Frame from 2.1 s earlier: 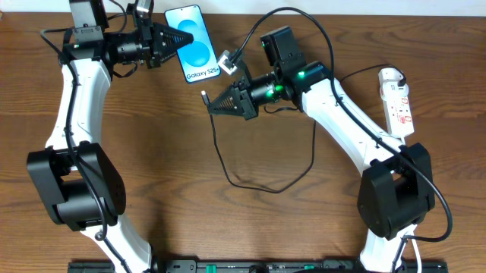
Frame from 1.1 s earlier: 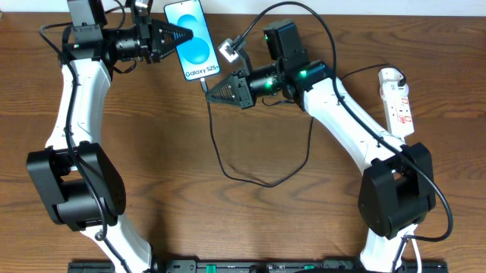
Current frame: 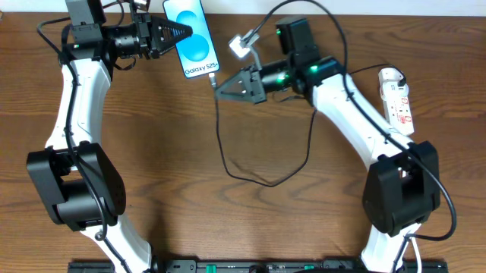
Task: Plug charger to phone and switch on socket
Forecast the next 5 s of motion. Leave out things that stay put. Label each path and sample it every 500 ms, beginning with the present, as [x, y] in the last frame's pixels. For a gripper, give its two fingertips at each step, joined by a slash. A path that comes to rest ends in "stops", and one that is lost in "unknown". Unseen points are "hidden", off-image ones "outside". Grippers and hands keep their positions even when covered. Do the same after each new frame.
robot's right gripper: [217, 92]/[217, 92] [211, 103]/[211, 103] [209, 101]/[209, 101] [209, 97]/[209, 97] [210, 93]/[210, 93] [210, 93]/[210, 93] [215, 90]/[215, 90] [215, 91]/[215, 91] stops

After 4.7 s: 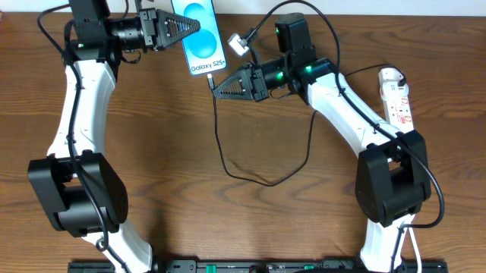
Galaxy phone with blue screen: [197, 30] [197, 30] [197, 30] [197, 30] [197, 30] [197, 30] [197, 30] [184, 29] [171, 27] [162, 25] [162, 25]
robot's left gripper: [199, 26]/[199, 26] [199, 26]/[199, 26] [199, 26]/[199, 26] [199, 26]/[199, 26] [199, 26]/[199, 26] [199, 26]/[199, 26] [199, 26]/[199, 26] [180, 23]/[180, 22] [176, 22]/[176, 22] [160, 20]/[160, 20] [161, 20]/[161, 20]
robot's right gripper: [212, 94]/[212, 94] [215, 92]/[215, 92] [215, 91]/[215, 91] [212, 94]/[212, 94] [211, 93]/[211, 93] [212, 91]/[212, 91] [213, 91]/[213, 91] [220, 104]/[220, 104] [231, 114]/[231, 114] [213, 116]/[228, 116] [200, 122]/[209, 126]

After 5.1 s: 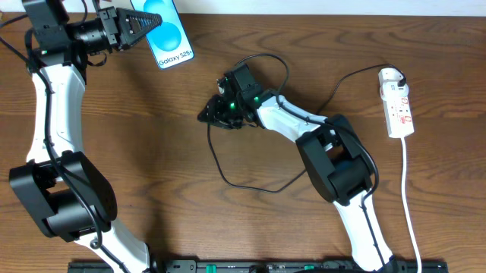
Galaxy phone with blue screen: [162, 25] [162, 25] [162, 24] [161, 23] [164, 18] [168, 14] [171, 10] stops
black charging cable: [285, 141] [283, 140] [286, 140] [286, 137] [281, 130] [277, 124] [273, 117] stops
robot's left gripper: [161, 20]/[161, 20] [161, 20]/[161, 20] [161, 20]/[161, 20] [160, 17]/[160, 17] outside outside [169, 0]/outside outside outside outside outside
robot's right gripper: [197, 119]/[206, 123] [200, 120]/[200, 120] [212, 121]/[212, 121] [203, 111]/[203, 111] [196, 98]/[196, 98] [191, 82]/[191, 82] [192, 81]/[192, 81] [192, 82]/[192, 82] [196, 78]/[196, 78] stops

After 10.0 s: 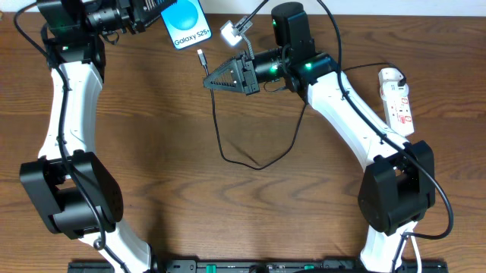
Galaxy phone with blue screen: [178, 8] [178, 9] [181, 10] [181, 10] [181, 10] [181, 10] [181, 11] [185, 11] [188, 12] [185, 22] [188, 44]
black charging cable: [276, 119] [276, 118] [276, 117] [276, 117] [276, 117] [276, 117] [276, 117] [276, 117] [276, 118] [275, 121] [277, 131]
robot's left gripper: outside outside outside [180, 0]/outside [180, 0]/outside [180, 0]/outside [181, 1]/[180, 1] [185, 2]/[185, 2] [187, 3]/[187, 3] [182, 10]/[182, 10] [189, 45]/[189, 44]
robot's right gripper: [203, 84]/[203, 84] [200, 83]/[200, 83] [200, 82]/[200, 82] [200, 81]/[200, 81] [201, 80]/[201, 80] [203, 78]/[203, 78] [202, 74]/[202, 74] [201, 73]/[201, 73] [202, 74]/[202, 74] [206, 87]/[208, 79] [239, 73]/[247, 71]

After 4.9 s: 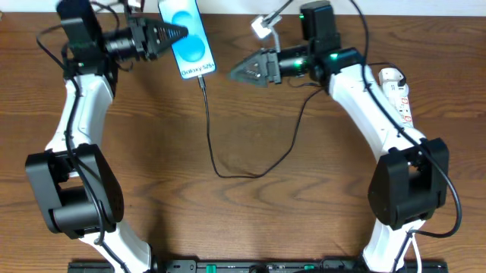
Galaxy phone with blue screen: [187, 37] [191, 72] [185, 93] [185, 107] [188, 113] [188, 118] stops
black charging cable: [275, 128] [286, 143] [287, 150] [288, 154] stops
robot's left gripper: [187, 34]/[187, 34] [190, 69]/[191, 69] [183, 93]/[183, 93] [183, 102]/[184, 102] [187, 111]/[188, 110] [181, 120]/[185, 116] [176, 120]/[183, 115] [168, 118]/[180, 110] [136, 100]/[155, 90] [115, 88]/[145, 75] [115, 90]/[146, 77]
robot's right gripper: [230, 74]/[235, 70] [244, 82]/[257, 80] [243, 91]/[260, 88] [242, 94]/[259, 91] [242, 94]/[260, 91] [242, 94]/[260, 91] [242, 94]/[260, 91] [242, 94]/[260, 90] [266, 84]/[275, 82] [367, 69]/[367, 69] [441, 84]/[445, 87]

